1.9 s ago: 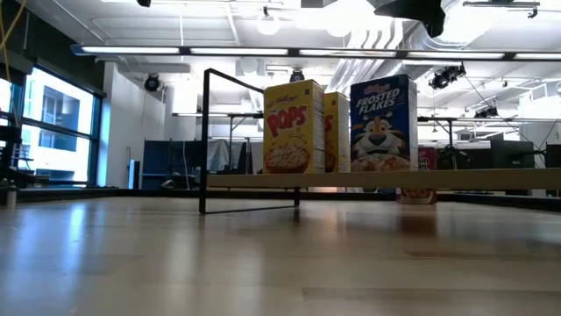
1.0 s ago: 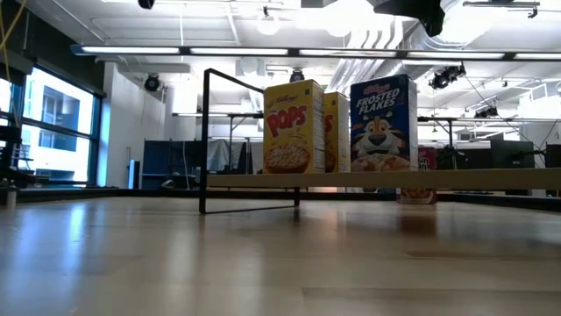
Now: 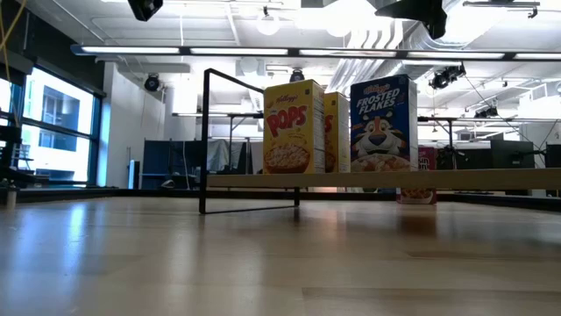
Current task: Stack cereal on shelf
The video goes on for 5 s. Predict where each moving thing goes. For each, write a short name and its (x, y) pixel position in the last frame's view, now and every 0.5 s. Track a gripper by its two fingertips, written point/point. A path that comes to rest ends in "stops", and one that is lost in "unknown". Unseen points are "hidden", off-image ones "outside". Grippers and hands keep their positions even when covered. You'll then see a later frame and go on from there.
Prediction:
robot's left gripper: outside outside outside outside outside outside outside outside outside (344, 48)/(337, 45) (355, 65)/(348, 65)
robot's right gripper: outside/(375, 13) outside/(375, 13) outside/(377, 16) (381, 7)/(385, 34) (384, 14)/(388, 39) (384, 14)/(388, 40) (384, 14)/(388, 40) outside/(378, 20) outside outside outside

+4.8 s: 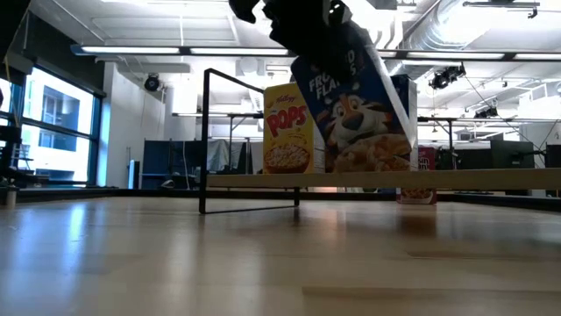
robot's left gripper: (355, 64)/(349, 63) (358, 66)/(347, 66) (362, 57)/(350, 60) (353, 9)/(345, 11) outside outside outside outside outside outside outside
robot's right gripper: outside outside outside outside outside outside (372, 16)/(386, 32) (396, 100)/(406, 104) (404, 138)/(414, 138) (413, 157)/(415, 155) (415, 168)/(415, 167)

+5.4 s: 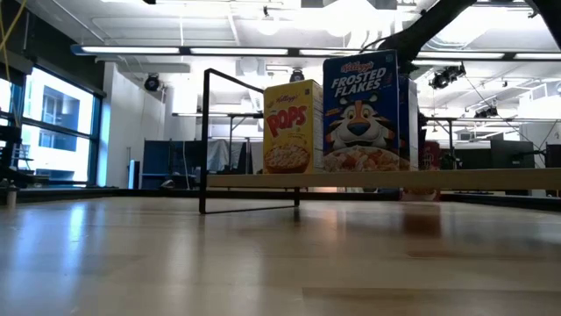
purple Raisin Bran box: (420, 171) (437, 110) (493, 22) (500, 62) (490, 100) (480, 105) (461, 111) stops
robot's right gripper: (419, 164)/(419, 164) (435, 101)/(438, 108) (487, 8)/(489, 23) (497, 40)/(502, 50) (482, 90)/(485, 95) (472, 96)/(479, 100) (462, 92)/(474, 102) (476, 38)/(478, 64) (425, 5)/(430, 29) (373, 25)/(375, 38) outside

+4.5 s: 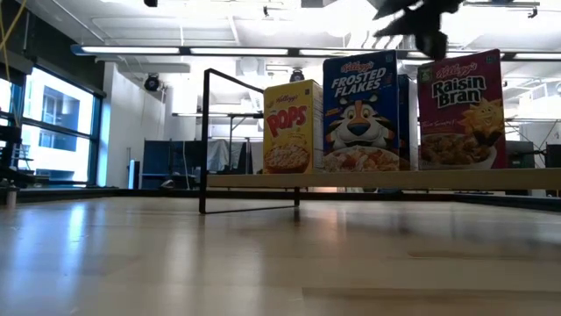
robot's right gripper: (373, 25)/(375, 38) outside outside outside outside (355, 3)/(355, 3) (355, 6)/(355, 6) (355, 5)/(355, 5) (356, 12)/(356, 12) (356, 14)/(356, 14) (357, 18)/(357, 18)

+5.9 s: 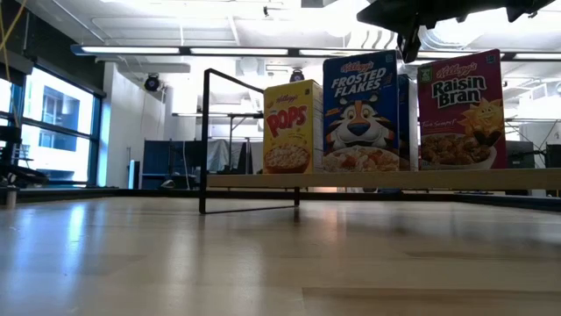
purple Raisin Bran box: hidden hidden hidden hidden hidden (456, 54) (450, 56) (441, 63) (444, 61) (449, 55) (446, 58)
robot's left gripper: outside outside outside outside outside (417, 28)/(424, 13) (412, 33)/(419, 20) (407, 42)/(417, 30) (408, 41)/(419, 26) (413, 35)/(424, 20) (412, 36)/(424, 20)
robot's right gripper: (357, 17)/(357, 17) (356, 16)/(356, 16) outside outside outside outside outside outside outside (481, 33)/(481, 33) (480, 34)/(480, 34)

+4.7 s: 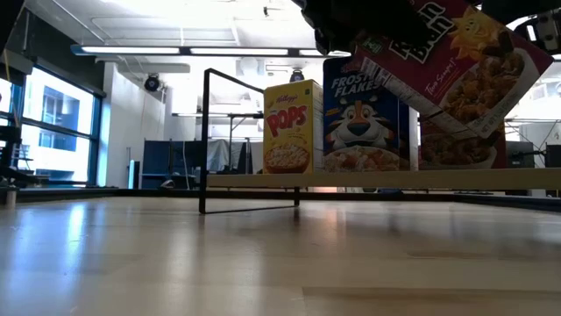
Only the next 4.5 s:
blue Frosted Flakes box: (360, 112) (360, 112) (363, 112) (372, 111) stops
purple Raisin Bran box: (451, 53) (442, 62) (448, 74) (446, 96) (425, 120) stops
robot's left gripper: (413, 35)/(425, 19) (408, 44)/(419, 29) (415, 49)/(424, 33) (412, 67)/(424, 51) (418, 60)/(437, 31) outside outside outside outside outside
robot's right gripper: (481, 33)/(481, 33) (480, 42)/(480, 42) (480, 41)/(480, 41) (479, 38)/(479, 38) (477, 35)/(477, 35) outside outside outside/(436, 47) (441, 48)/(423, 86) (453, 83)/(431, 109)

